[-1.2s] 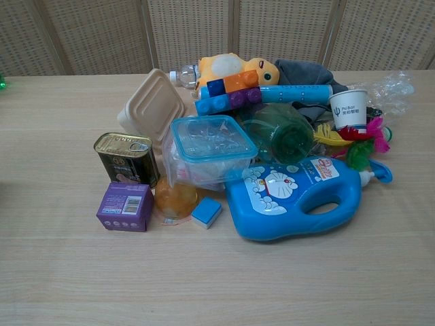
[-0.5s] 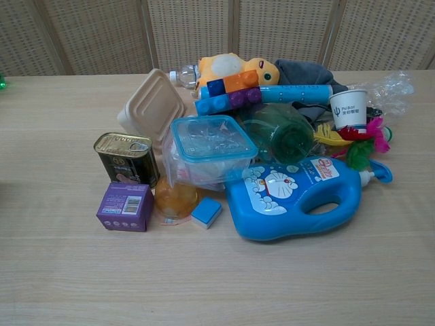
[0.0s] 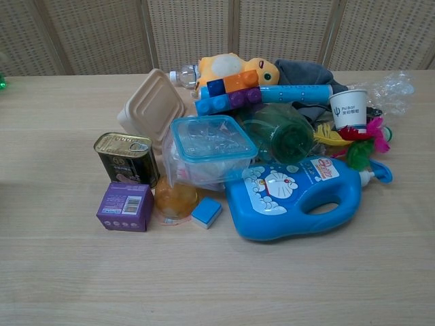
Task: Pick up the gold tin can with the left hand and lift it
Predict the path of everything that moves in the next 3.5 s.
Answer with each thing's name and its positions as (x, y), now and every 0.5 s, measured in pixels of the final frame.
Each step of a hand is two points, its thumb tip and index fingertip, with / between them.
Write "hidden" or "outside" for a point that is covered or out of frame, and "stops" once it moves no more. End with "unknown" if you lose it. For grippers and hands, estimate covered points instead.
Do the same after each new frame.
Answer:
gold tin can: (128, 160) (128, 160) (128, 160) (128, 160) (124, 156) (103, 120) (44, 40) hidden
beige lidded food container: (152, 111) (152, 111) (152, 111) (156, 109) (145, 118) stops
left robot hand: outside (44, 149)/(88, 92) (94, 162)/(130, 107) (132, 182)/(154, 128) (136, 174)/(147, 136) (118, 134)/(126, 95) (58, 54)/(66, 12) outside

